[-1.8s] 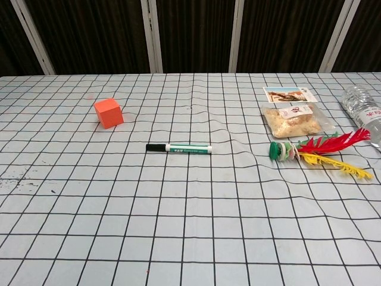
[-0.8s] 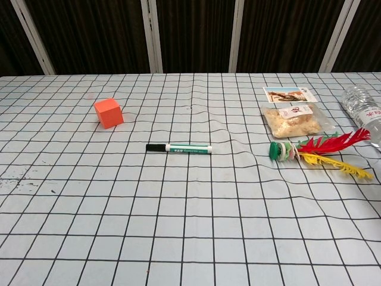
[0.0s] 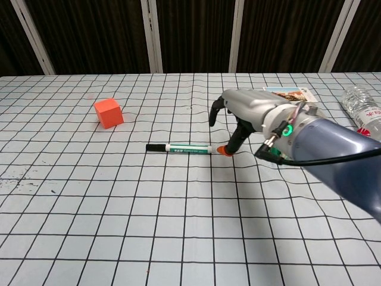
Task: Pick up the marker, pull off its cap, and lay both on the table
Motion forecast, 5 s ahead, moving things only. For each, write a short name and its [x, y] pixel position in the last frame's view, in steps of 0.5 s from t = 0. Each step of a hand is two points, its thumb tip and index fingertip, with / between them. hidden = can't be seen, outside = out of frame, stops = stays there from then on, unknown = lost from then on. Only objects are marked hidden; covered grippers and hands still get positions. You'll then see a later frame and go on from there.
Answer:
green and white marker: [185, 149] [185, 149] [184, 150] [183, 151] [184, 152] [183, 150] [184, 130] [196, 103] [217, 85] [217, 77] [173, 84]
black marker cap: [156, 148] [156, 148] [155, 149] [155, 150] [155, 151] [154, 149] [154, 129] [161, 100] [168, 82] [158, 76] [122, 85]
left robot hand: outside outside outside outside outside outside outside outside outside [89, 62]/[102, 20] [100, 74]/[113, 35]
right robot hand: [219, 150]/[211, 125] [202, 149]/[198, 130] [196, 154]/[194, 139] [192, 157]/[193, 146] [192, 158]/[195, 147] [191, 156]/[194, 144] [196, 138]/[200, 125] [212, 112]/[217, 97] [232, 97]/[238, 77] [233, 90]/[238, 67] [192, 95]/[198, 74]

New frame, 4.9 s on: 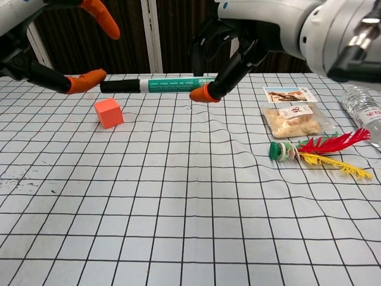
green and white marker: [173, 85] [177, 80] [178, 74] [177, 74] [179, 76] [180, 76] [181, 75] [183, 75] [197, 81] [222, 109] [210, 156]
black marker cap: [120, 86] [128, 79] [129, 73] [126, 73] [128, 76] [129, 76] [130, 75] [123, 74] [101, 76] [45, 95] [55, 144]
left robot hand: [104, 74]/[116, 36] [98, 83]/[111, 43] [108, 92]/[119, 57] [113, 89]/[119, 61] [117, 89]/[120, 66] [121, 87]/[123, 67] [123, 84]/[124, 65] [116, 82]/[116, 64] [94, 85]/[94, 66] [39, 104]/[37, 86] [49, 152]/[48, 137]
right robot hand: [192, 95]/[198, 74] [193, 91]/[201, 71] [195, 85]/[202, 65] [194, 86]/[202, 65] [195, 87]/[202, 67] [197, 87]/[204, 67] [200, 87]/[207, 66] [205, 87]/[212, 66] [217, 92]/[225, 72] [240, 120]/[246, 101] [226, 166]/[232, 150]

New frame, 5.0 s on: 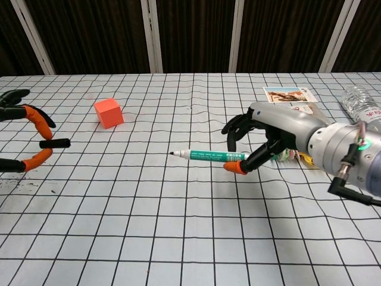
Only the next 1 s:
green and white marker: [210, 156] [204, 178] [202, 195]
black marker cap: [55, 144] [94, 166] [95, 163]
left robot hand: [49, 152]/[48, 137] [91, 168]/[98, 145] [66, 151]/[78, 111]
right robot hand: [226, 166]/[232, 150] [218, 185]/[223, 170] [237, 174]/[227, 137]

